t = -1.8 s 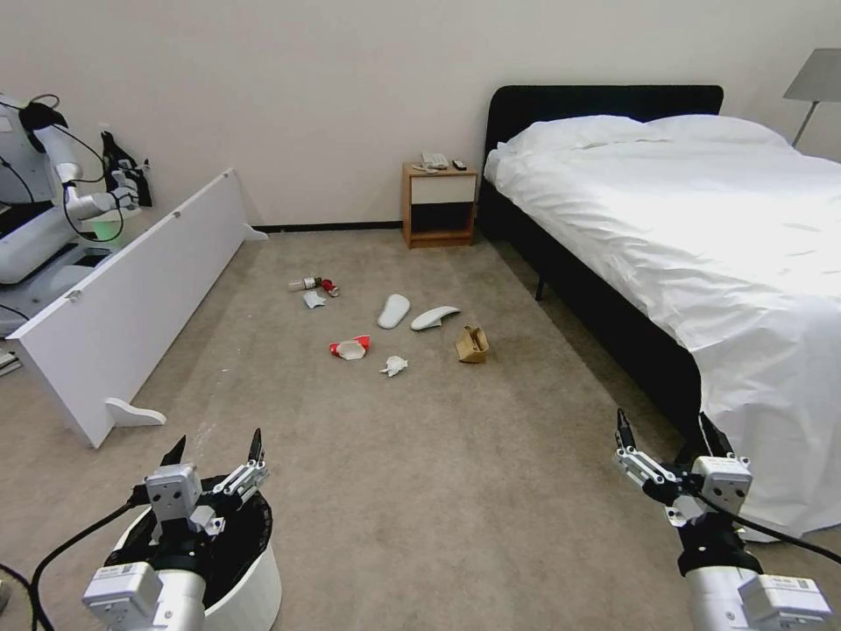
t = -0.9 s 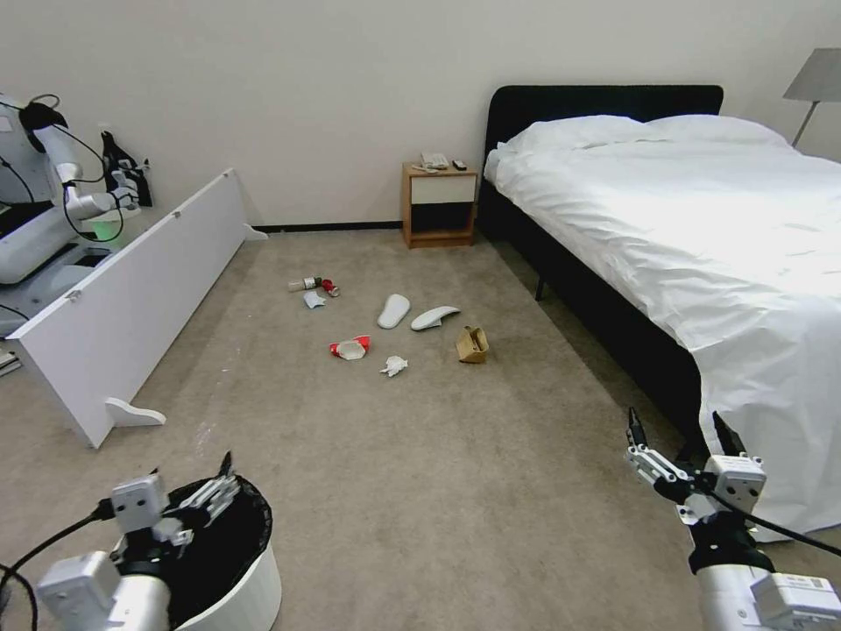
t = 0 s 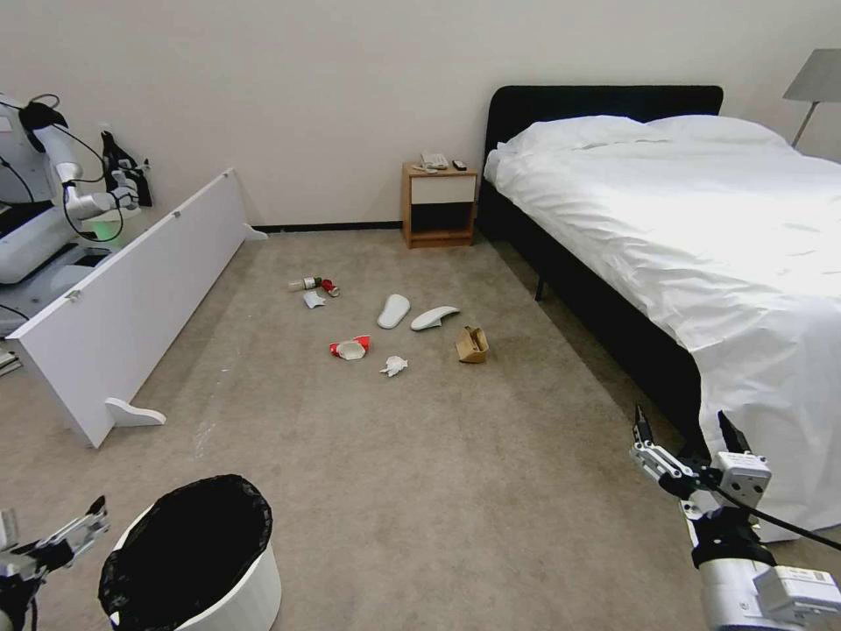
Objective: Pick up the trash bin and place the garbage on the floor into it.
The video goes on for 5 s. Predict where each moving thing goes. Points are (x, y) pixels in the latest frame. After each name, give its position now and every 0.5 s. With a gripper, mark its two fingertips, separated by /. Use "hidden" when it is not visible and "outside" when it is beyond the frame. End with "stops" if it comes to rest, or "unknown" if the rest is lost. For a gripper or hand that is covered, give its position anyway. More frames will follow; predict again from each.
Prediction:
white trash bin with black liner: (193, 567) (193, 567) (193, 567) (193, 567) (193, 567) (195, 567) (199, 566) (211, 565) (210, 547) (191, 504) (182, 503)
robot's left gripper: (5, 542)/(98, 506) (19, 586)/(106, 547) (60, 594)/(138, 559) (69, 618)/(143, 580) (84, 620)/(155, 584) (104, 612)/(157, 585) (140, 603)/(152, 596) (152, 595)/(155, 593) (138, 558)/(139, 557) (115, 514)/(117, 513) (106, 524)/(108, 523)
robot's right gripper: (722, 421)/(640, 412) (724, 421)/(642, 411) (730, 419)/(647, 408) (728, 419)/(648, 407) (729, 418)/(649, 406) (730, 418)/(649, 406) (733, 420)/(652, 408) (739, 424)/(655, 413) (746, 423)/(660, 414) (740, 423)/(655, 416) (722, 423)/(642, 419)

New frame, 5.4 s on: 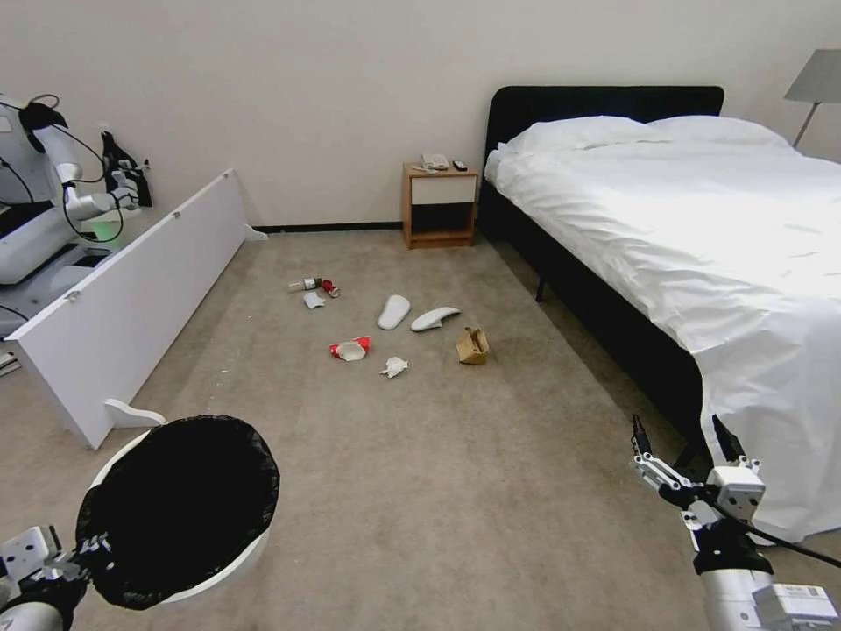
white trash bin with black liner: (177, 511) (177, 511) (177, 511) (177, 511) (176, 510) (175, 511) (170, 514) (159, 519) (155, 525) (160, 531) (165, 536)
brown paper bag: (473, 347) (476, 367) (484, 395) (493, 431) (501, 471) (508, 510) (510, 518) stops
crumpled white tissue: (394, 367) (392, 389) (391, 422) (390, 464) (387, 511) (384, 557) (384, 567) stops
robot's left gripper: (104, 531)/(106, 530) (103, 531)/(105, 530) (104, 531)/(106, 530) (104, 531)/(106, 529) (102, 531)/(104, 530) (101, 532)/(103, 531) (97, 533)/(99, 532) (80, 540)/(81, 539) (79, 545)/(81, 544) (83, 553)/(85, 551) (90, 557)/(92, 556)
robot's right gripper: (716, 424)/(637, 422) (714, 424)/(635, 422) (713, 423)/(634, 421) (711, 422)/(633, 420) (710, 422)/(632, 420) (707, 421)/(629, 420) (699, 420)/(622, 421) (702, 420)/(625, 419) (665, 456)/(601, 446) (673, 514)/(613, 505) (631, 533)/(578, 525)

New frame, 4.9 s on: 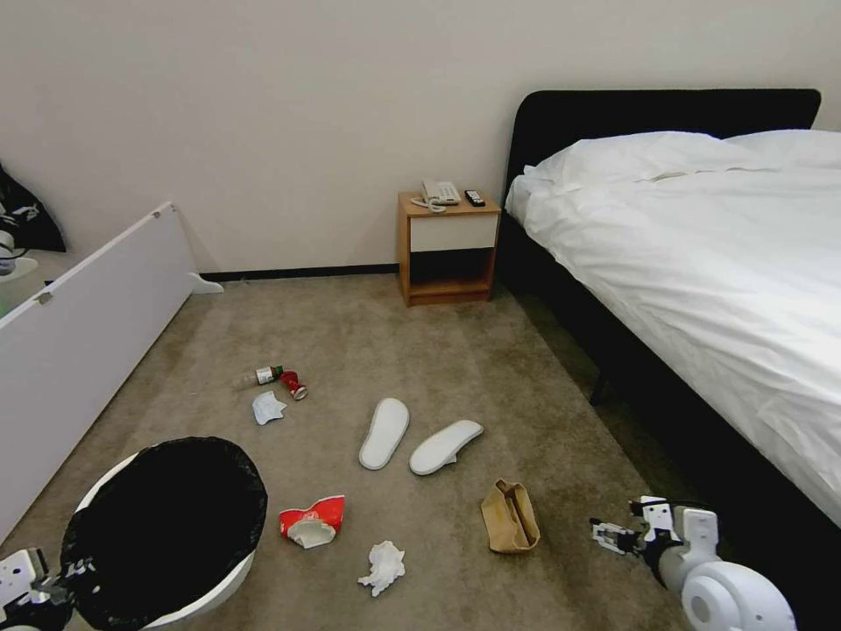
white trash bin with black liner: (164, 535) (167, 539) (162, 543) (156, 546) (156, 547) (160, 547) (162, 547) (172, 547) (180, 546) (191, 537) (201, 534)
brown paper bag: (510, 518) (510, 518) (510, 518) (510, 518) (510, 518) (509, 517) (508, 517) (507, 520) (516, 504) (504, 424) (421, 379)
robot's left gripper: (89, 557)/(91, 555) (90, 560)/(92, 558) (86, 565)/(88, 564) (75, 570)/(77, 569) (78, 571)/(80, 569) (81, 570)/(83, 569) (84, 570)/(86, 568) (98, 567)/(100, 566) (106, 566)/(108, 565) (121, 553)/(123, 552) (124, 551)/(126, 550)
robot's right gripper: (641, 533)/(586, 524) (607, 532)/(557, 523) (585, 534)/(539, 525) (554, 522)/(510, 514) (550, 532)/(508, 524) (541, 534)/(500, 526) (524, 525)/(498, 521) (517, 531)/(516, 531) (523, 510)/(523, 510) (533, 428)/(533, 428) (437, 369)/(436, 369)

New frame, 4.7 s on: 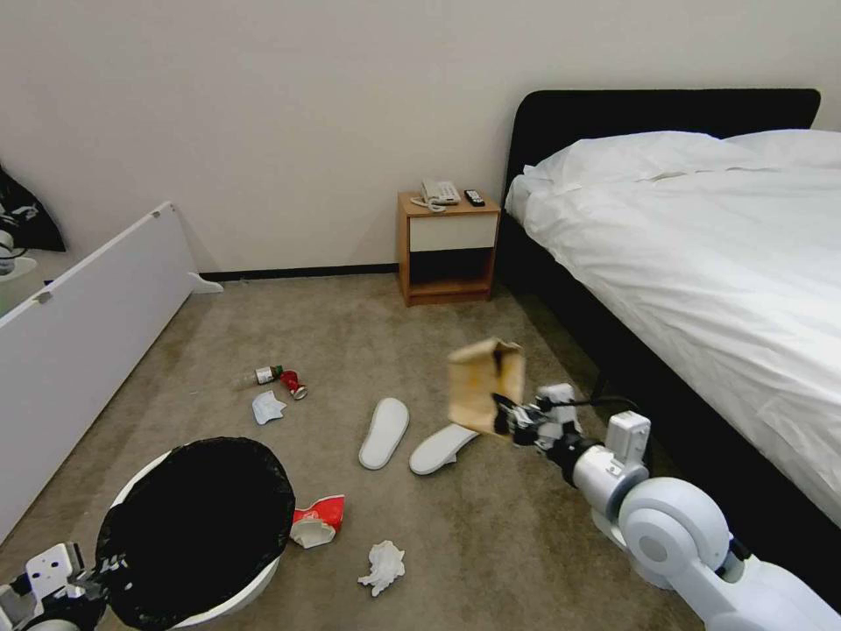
white trash bin with black liner: (196, 534) (205, 534) (205, 531) (204, 527) (207, 523) (210, 524) (212, 525) (210, 527) (207, 529) (203, 530) (199, 531)
brown paper bag: (486, 388) (378, 374) (292, 413) (224, 461) (212, 485) (223, 493) (237, 510) (242, 532) (241, 543) (237, 545) (233, 546)
robot's left gripper: (122, 551)/(123, 550) (132, 549)/(133, 548) (133, 544)/(135, 543) (131, 538)/(132, 537) (135, 536)/(136, 535) (139, 535)/(140, 534) (140, 537)/(141, 536) (140, 539)/(142, 538) (131, 543)/(133, 542) (118, 547)/(120, 546) (117, 545)/(119, 544)
robot's right gripper: (495, 396)/(495, 397) (379, 380)/(379, 380) (274, 427)/(274, 427) (246, 472)/(246, 472) (240, 489)/(240, 489) (250, 499)/(250, 499) (263, 478)/(244, 498) (278, 460)/(228, 510) (365, 348)/(309, 386) (494, 256)/(435, 273) (742, 209)/(665, 206)

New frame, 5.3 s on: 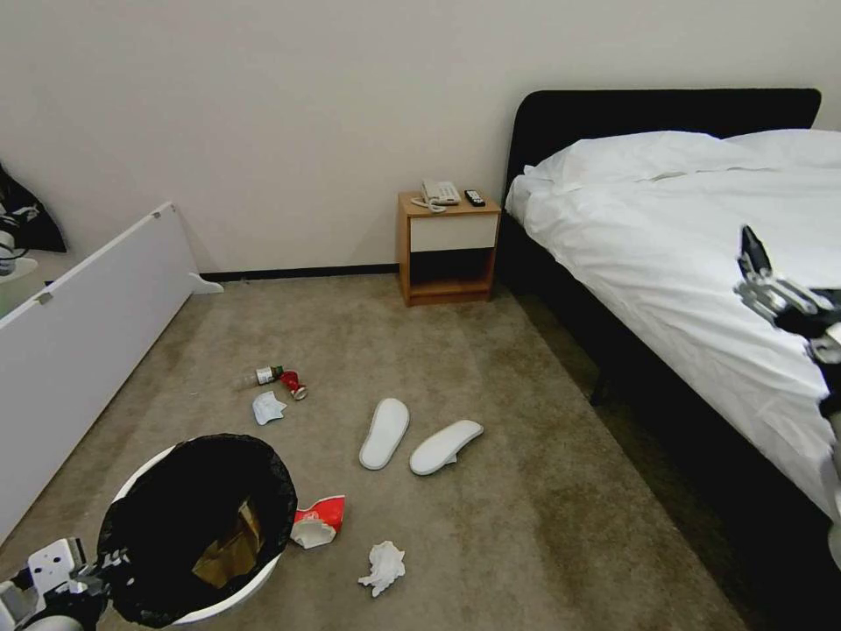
white trash bin with black liner: (197, 531) (204, 528) (211, 526) (212, 530) (214, 533) (209, 537) (203, 541) stops
robot's left gripper: (123, 545)/(125, 544) (131, 540)/(133, 540) (140, 538)/(141, 537) (141, 540)/(143, 539) (142, 545)/(143, 544) (135, 550)/(137, 549) (131, 554)/(132, 553) stops
robot's right gripper: outside/(754, 237) (816, 325)/(710, 323) (652, 413)/(584, 412) (579, 513)/(524, 505) (561, 559)/(509, 549) (508, 561)/(461, 554) (466, 570)/(421, 564) (443, 569)/(398, 566) (426, 554)/(382, 552) (425, 557)/(382, 555) (410, 565)/(367, 565)

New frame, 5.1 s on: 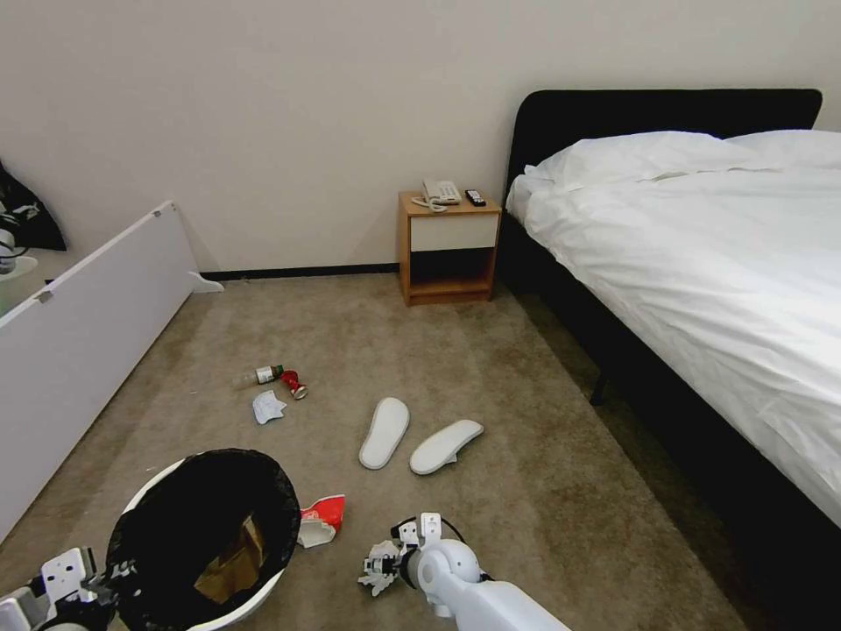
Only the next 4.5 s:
white trash bin with black liner: (204, 544) (205, 544) (208, 543) (213, 544) (219, 544) (224, 543) (229, 538) (230, 531) stops
brown paper bag: (233, 563) (234, 562) (236, 561) (241, 562) (246, 562) (251, 561) (256, 557) (260, 552) stops
crumpled white tissue: (384, 567) (383, 567) (381, 567) (388, 561) (404, 526) (399, 433) (317, 403) (225, 468) (213, 516) (237, 524)
robot's left gripper: (130, 557)/(132, 556) (132, 556)/(134, 555) (134, 555)/(136, 554) (140, 557)/(142, 556) (149, 555)/(151, 554) (152, 553)/(154, 553) (159, 548)/(160, 547) (163, 540)/(164, 539) stops
robot's right gripper: (407, 565)/(364, 566) (404, 568)/(363, 570) (396, 570)/(377, 572) (389, 582)/(389, 582) (404, 513)/(404, 513) (414, 419)/(414, 419) (316, 387)/(316, 387) (217, 472)/(217, 472) (224, 517)/(224, 517) (247, 521)/(246, 522)

